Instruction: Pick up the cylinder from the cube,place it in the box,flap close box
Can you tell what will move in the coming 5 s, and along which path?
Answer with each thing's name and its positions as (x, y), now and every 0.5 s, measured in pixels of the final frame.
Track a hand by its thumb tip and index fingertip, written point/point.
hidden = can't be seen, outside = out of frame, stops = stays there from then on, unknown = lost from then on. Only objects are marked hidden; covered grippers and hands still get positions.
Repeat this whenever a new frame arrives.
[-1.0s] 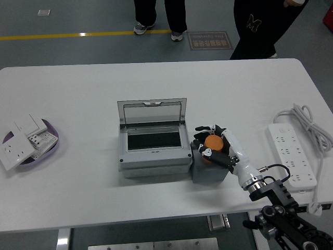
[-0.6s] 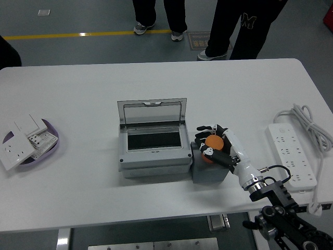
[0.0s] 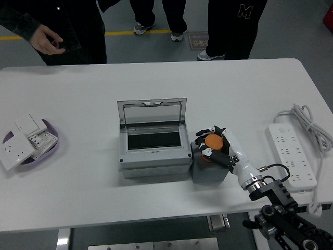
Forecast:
orange cylinder: (212, 148) (213, 146) (199, 124) (155, 131) (159, 134) (165, 139) (169, 142) (173, 145) hidden hidden hidden
transparent hinged lid of the gray box: (152, 112) (152, 112) (152, 112) (152, 112) (153, 112) (153, 112) (153, 112) (153, 112) (154, 112) (154, 113) (154, 119)
black and white robot hand: (198, 141)/(196, 134) (201, 140)/(198, 131) (185, 118)/(182, 108) (132, 128)/(126, 122) (138, 136)/(132, 132) (136, 136)/(128, 129) (131, 131)/(122, 123) (128, 109)/(119, 99) (146, 96)/(139, 85) (155, 99)/(148, 90) (155, 110)/(148, 101)
human hand on the left: (62, 40)/(64, 51) (110, 60)/(107, 74) (134, 101)/(113, 128) (134, 101)/(118, 129) (135, 101)/(118, 129) (134, 101)/(118, 129) (134, 101)/(118, 130) (131, 98)/(119, 129) (135, 100)/(119, 129) (137, 101)/(120, 129) (136, 102)/(119, 130)
human hand on the right: outside (172, 84)/(186, 97) (169, 99)/(188, 108) (171, 99)/(187, 124) (170, 99)/(187, 123) (171, 99)/(187, 123) (187, 107)/(195, 125) (163, 144)/(167, 157) (173, 112)/(183, 137) (175, 100)/(190, 128) (175, 103)/(190, 129)

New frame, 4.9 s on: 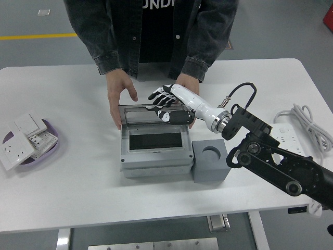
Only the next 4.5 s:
transparent hinged lid of the gray box: (154, 115) (155, 137) stops
black and white robot hand: (155, 108)/(149, 98) (154, 120)/(146, 110) (182, 101)/(176, 90) (254, 85)/(252, 70) (303, 72)/(303, 58) outside outside outside outside outside
human hand on the left: (136, 101)/(120, 129) (137, 109)/(118, 134) (98, 51)/(94, 71) outside outside outside outside outside outside outside
human hand on the right: (175, 102)/(190, 128) (174, 108)/(189, 130) (160, 68)/(166, 77) outside outside outside outside outside outside outside

